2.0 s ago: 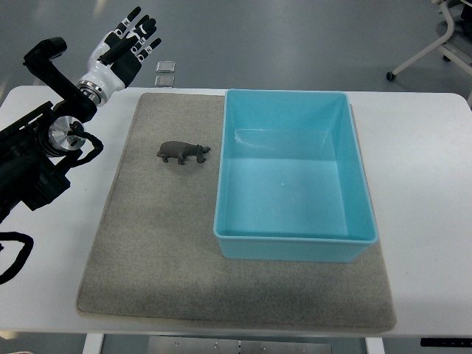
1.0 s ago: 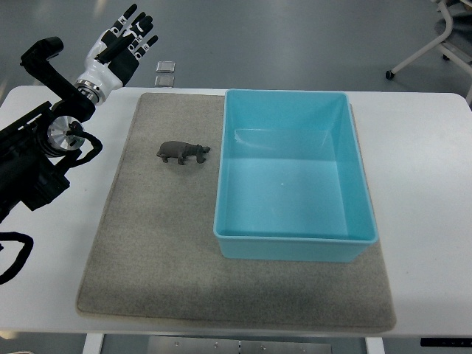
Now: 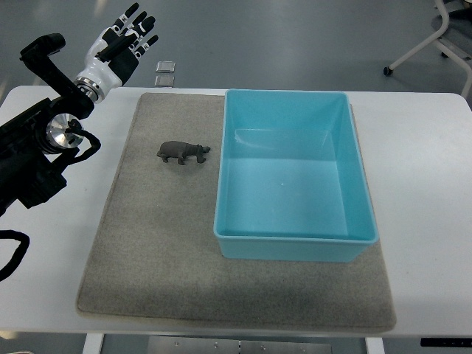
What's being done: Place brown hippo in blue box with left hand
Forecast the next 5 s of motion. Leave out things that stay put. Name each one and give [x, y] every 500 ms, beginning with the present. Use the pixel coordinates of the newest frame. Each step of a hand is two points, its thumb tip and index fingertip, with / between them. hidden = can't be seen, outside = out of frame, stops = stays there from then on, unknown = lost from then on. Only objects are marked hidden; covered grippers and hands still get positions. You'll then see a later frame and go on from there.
left robot hand: [153, 19]/[137, 4] [155, 15]/[139, 1] [155, 15]/[139, 1] [179, 31]/[163, 4] [213, 80]/[211, 34] [203, 124]/[218, 72] [182, 155]/[213, 109] [181, 162]/[213, 118] [172, 163]/[209, 124] [172, 167]/[206, 132] [176, 162]/[203, 137]

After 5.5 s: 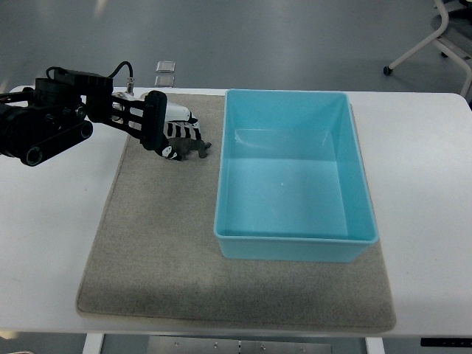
brown toy hippo: [185, 147] [194, 123] [206, 92] [215, 80] [231, 76] [255, 98] [274, 127] [278, 146] [272, 166] [270, 175] [270, 175]
left robot hand: [180, 158]/[200, 142] [189, 134]/[208, 116] [202, 102]/[219, 83] [213, 92]/[229, 74] [228, 89]/[244, 72] [252, 111]/[269, 93] [271, 140]/[289, 123] [274, 155]/[294, 139] [270, 165]/[294, 146] [264, 142]/[290, 104] [247, 89]/[258, 48]

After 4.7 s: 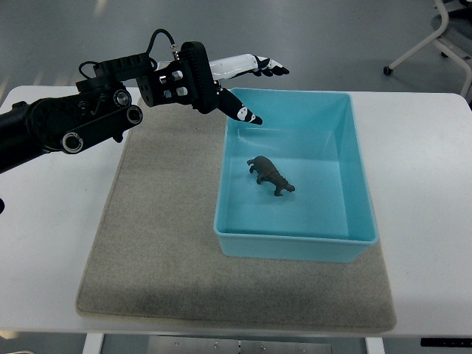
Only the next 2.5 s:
left robot hand: [261, 122]/[288, 72] [237, 67]/[237, 32] [210, 19]/[191, 0] [181, 7]/[163, 0] [175, 12]/[161, 1] [171, 16]/[159, 2]

